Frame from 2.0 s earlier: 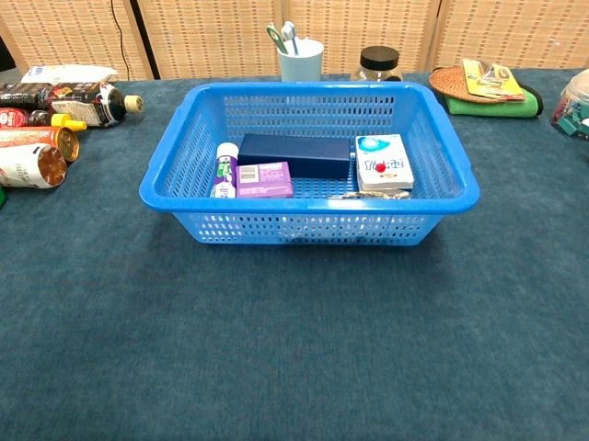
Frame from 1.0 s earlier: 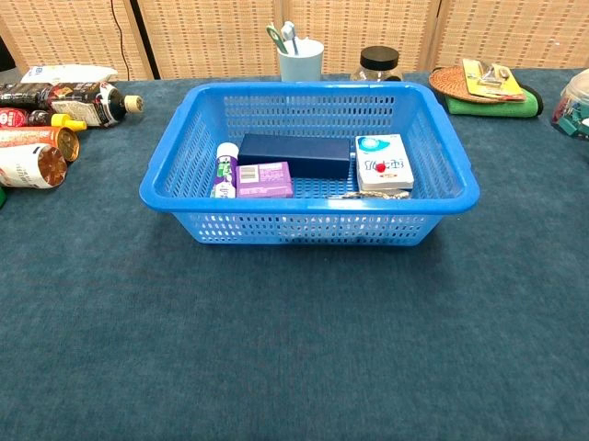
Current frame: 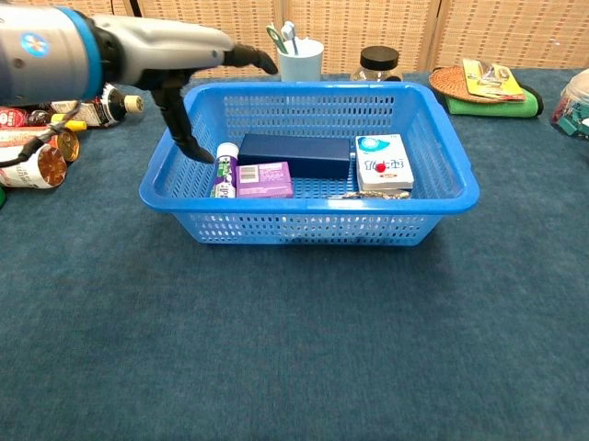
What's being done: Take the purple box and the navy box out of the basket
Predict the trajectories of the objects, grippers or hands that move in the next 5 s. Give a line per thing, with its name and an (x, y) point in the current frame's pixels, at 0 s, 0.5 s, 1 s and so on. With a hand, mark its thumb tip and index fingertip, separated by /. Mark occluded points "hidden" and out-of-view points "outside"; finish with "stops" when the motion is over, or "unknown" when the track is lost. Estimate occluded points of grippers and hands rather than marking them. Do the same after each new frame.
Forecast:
purple box: (265, 187) (265, 187) (265, 187) (265, 187) (265, 189) (263, 193) (264, 178) (270, 122) (138, 85) (111, 140) (114, 187)
five-fingered robot hand: (212, 161)/(274, 72) (262, 187)/(314, 106) (266, 202)/(317, 130) (261, 207)/(307, 157) (263, 208)/(305, 170) (270, 208)/(304, 181) (273, 198)/(296, 172) (285, 137)/(301, 101) (153, 99)/(169, 64) (125, 154)/(144, 117) (126, 198)/(155, 154)

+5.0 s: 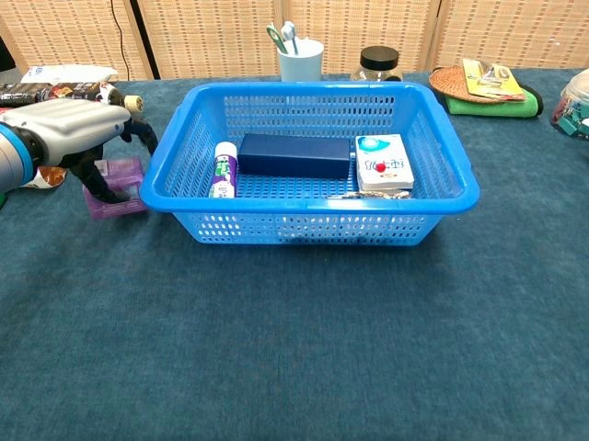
purple box: (114, 187) (109, 198) stops
long navy box: (294, 156) (294, 156) (294, 156) (294, 156) (294, 156) (295, 159) (297, 167) (295, 175) (295, 171) (299, 117) (185, 67)
five-fingered robot hand: (126, 198)/(155, 154) (103, 170)/(144, 84) (176, 110)/(221, 4) (256, 145)/(298, 62) (284, 173)/(321, 102) (289, 191)/(326, 126) (287, 198)/(325, 138) (292, 198)/(321, 149) (298, 188)/(319, 144) (303, 139)/(326, 84) (188, 91)/(216, 27)

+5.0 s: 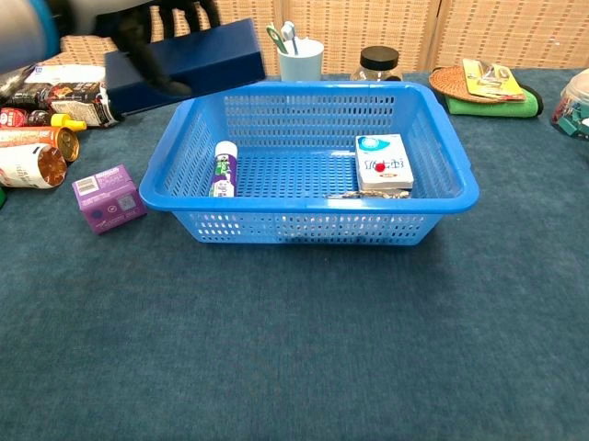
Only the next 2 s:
long navy box: (185, 67) (91, 138) (48, 215) (71, 248) (83, 250)
five-fingered robot hand: (188, 91)/(216, 27) (88, 164)/(124, 99) (38, 243)/(83, 183) (60, 273)/(111, 213) outside

